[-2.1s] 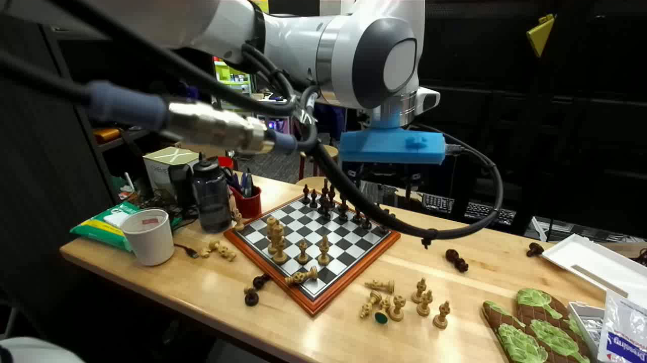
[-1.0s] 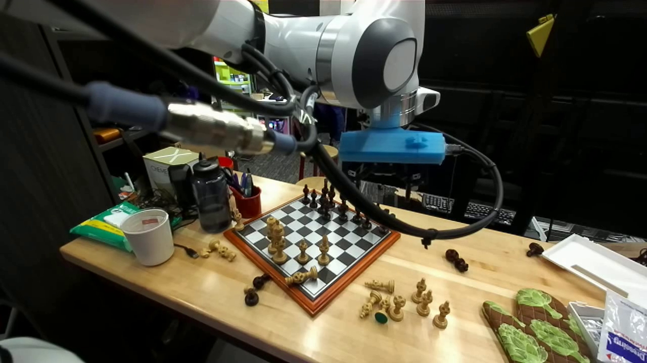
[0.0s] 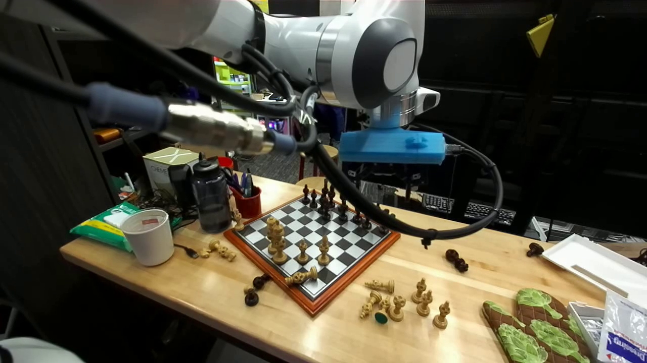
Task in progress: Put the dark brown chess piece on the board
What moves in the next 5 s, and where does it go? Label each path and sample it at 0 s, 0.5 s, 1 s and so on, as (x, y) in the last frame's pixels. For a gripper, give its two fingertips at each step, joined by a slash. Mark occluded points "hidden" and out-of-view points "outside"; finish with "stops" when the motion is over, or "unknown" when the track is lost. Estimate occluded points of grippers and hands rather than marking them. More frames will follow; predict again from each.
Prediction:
gripper: (406, 201)/(361, 198) (406, 201)/(361, 198) (405, 199)/(362, 198) (403, 185)/(365, 187) (403, 187)/(365, 189) (400, 184)/(365, 187) (399, 178)/(367, 181) (403, 175)/(373, 177) (406, 174)/(377, 177) (401, 183)/(373, 184) (400, 189)/(373, 189)

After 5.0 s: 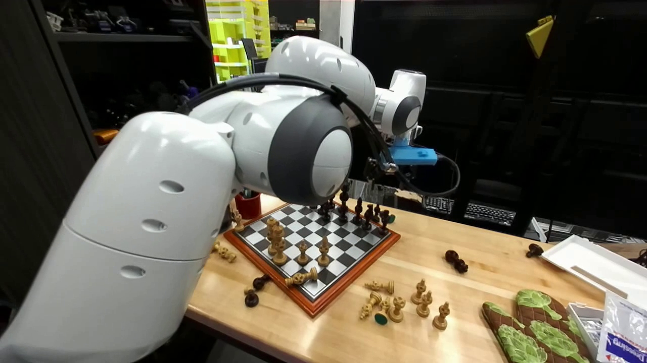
gripper: (400, 189)/(373, 189) (401, 195)/(374, 194) (399, 199)/(373, 198) (397, 205)/(371, 204) (396, 208)/(370, 206) (394, 211)/(371, 209) (386, 213)/(377, 212) (385, 212)/(379, 211) (387, 206)/(380, 206) stops

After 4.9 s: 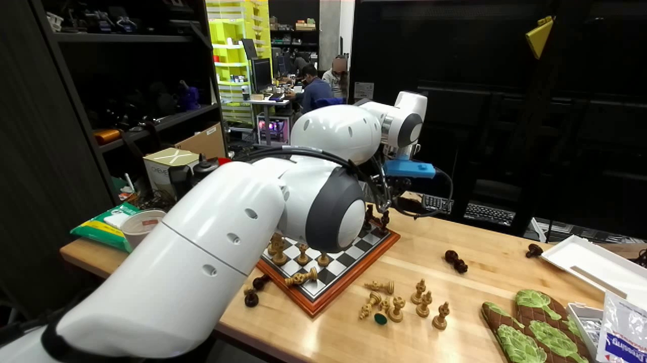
dark brown chess piece: (387, 210) (386, 203) (386, 198) (386, 194) (385, 190) (383, 185) (379, 186) (371, 202) (361, 223) (360, 232) (365, 224)
gripper: (387, 204)/(381, 204) (388, 200)/(382, 200) (389, 195)/(383, 195) (390, 191)/(383, 191) (393, 183)/(386, 183) (389, 175)/(382, 174) (384, 178)/(376, 177) (375, 197)/(367, 195) (363, 227)/(355, 224) (360, 234)/(352, 232) (364, 224)/(355, 223)

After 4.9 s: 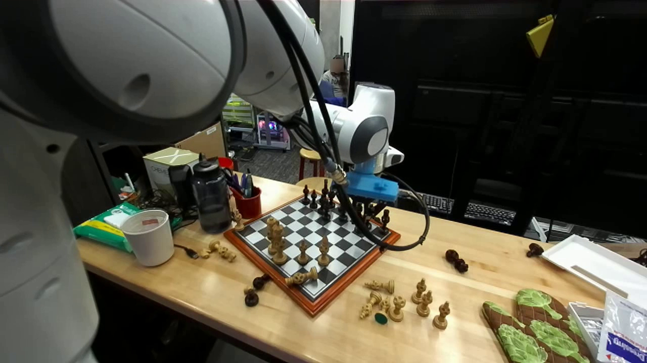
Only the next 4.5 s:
gripper: (363, 225)/(355, 223) (370, 225)/(362, 224) (371, 228)/(363, 227) (373, 230)/(365, 229) (372, 232)/(364, 230) (372, 232)/(365, 230) (373, 232)/(366, 230) (380, 232)/(360, 228) (388, 224)/(357, 219) (382, 209)/(350, 204)

